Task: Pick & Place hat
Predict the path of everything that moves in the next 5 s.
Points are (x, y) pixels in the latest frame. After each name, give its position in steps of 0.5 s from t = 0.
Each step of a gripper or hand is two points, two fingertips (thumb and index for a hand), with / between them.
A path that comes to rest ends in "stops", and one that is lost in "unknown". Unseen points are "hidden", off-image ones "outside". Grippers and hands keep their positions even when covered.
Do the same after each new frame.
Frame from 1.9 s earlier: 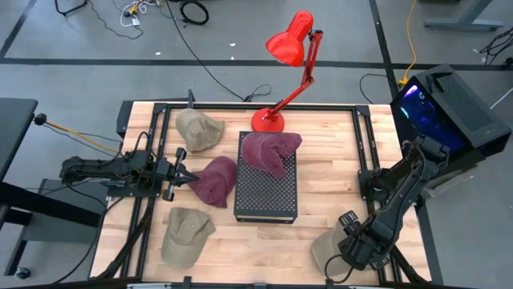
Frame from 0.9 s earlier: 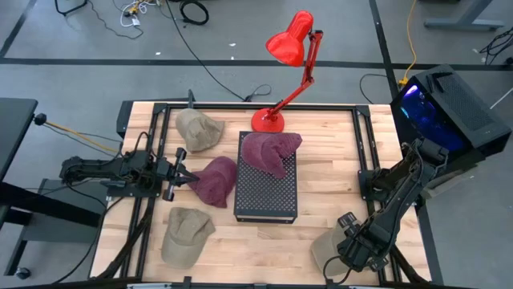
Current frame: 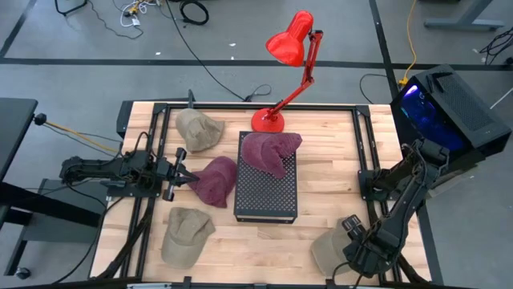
tan baseball cap: (338, 248) (338, 248) (338, 248) (339, 249) (341, 253) (339, 260) (331, 264) (318, 261) (302, 252) (285, 240) (277, 228)
robot's right gripper: (365, 253)/(356, 241) (363, 251)/(355, 241) (362, 249)/(357, 241) (360, 245)/(359, 244) (362, 248)/(362, 248) (359, 255)/(359, 255) (349, 260)/(349, 260) (335, 256)/(335, 256) (316, 244)/(316, 244) (293, 227)/(293, 227) (285, 214)/(285, 214)

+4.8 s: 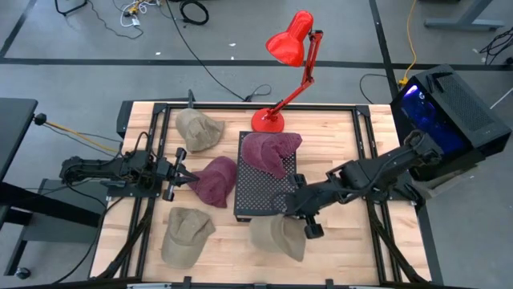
tan baseball cap: (278, 236) (274, 217) (268, 206) (265, 197) (265, 194) stops
robot's right gripper: (287, 216)/(287, 216) (285, 209)/(285, 209) (277, 192)/(277, 192) (271, 187)/(271, 187) (270, 185)/(270, 185) (271, 185)/(271, 185) (271, 186)/(271, 183) (273, 191)/(271, 184) (274, 194)/(272, 180) (278, 194)/(276, 179) (284, 190)/(282, 175)

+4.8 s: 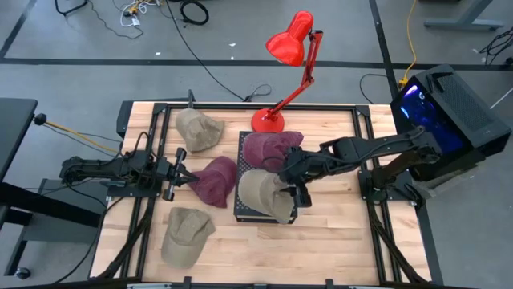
robot's right gripper: (281, 191)/(279, 176) (294, 189)/(291, 174) (309, 200)/(307, 192) (306, 201)/(306, 200) (298, 184)/(298, 184) (296, 173)/(296, 173) (295, 165)/(295, 165) (300, 166)/(300, 166) (301, 176)/(301, 176) (299, 182)/(299, 182) (292, 176)/(292, 176)

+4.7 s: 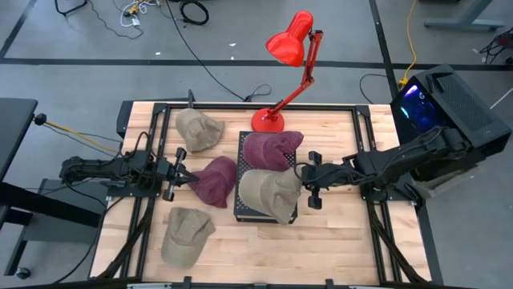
robot's right gripper: (294, 183)/(294, 183) (292, 172)/(292, 172) (292, 167)/(292, 167) (297, 170)/(297, 170) (306, 163)/(306, 163) (307, 158)/(307, 158) (308, 171)/(308, 171) (312, 178)/(312, 178) (315, 176)/(315, 176) (318, 176)/(318, 176) (321, 174)/(321, 174)

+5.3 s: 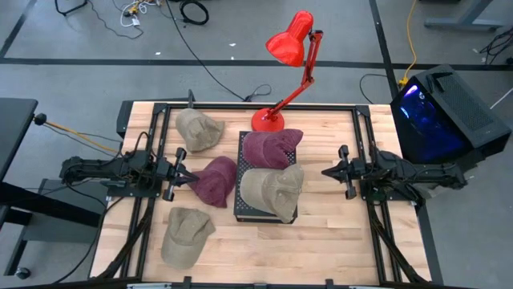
robot's left gripper: (199, 179)/(198, 180) (199, 179)/(198, 180) (199, 179)/(198, 180) (199, 179)/(198, 180) (199, 179)/(198, 180) (189, 169)/(189, 170) (175, 152)/(175, 152) (192, 126)/(192, 127) (216, 136)/(216, 137) (218, 125)/(218, 127) (215, 113)/(215, 114)

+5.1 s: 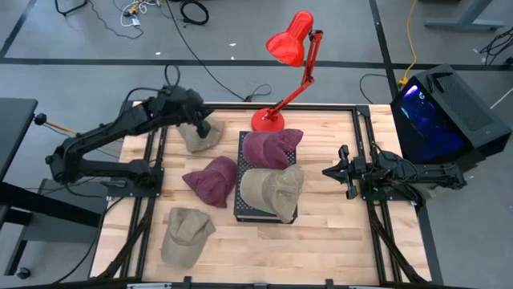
human hand: outside outside outside outside outside outside outside (186, 287)/(166, 279) (191, 287)/(169, 274) (196, 285)/(172, 270) (196, 282)/(170, 265)
robot's left gripper: (213, 109)/(214, 111) (200, 106)/(210, 111) (201, 119)/(212, 121) (205, 121)/(215, 124) (206, 120)/(209, 131) (202, 129)/(198, 140) (203, 133)/(195, 141) (209, 131)/(201, 139) stops

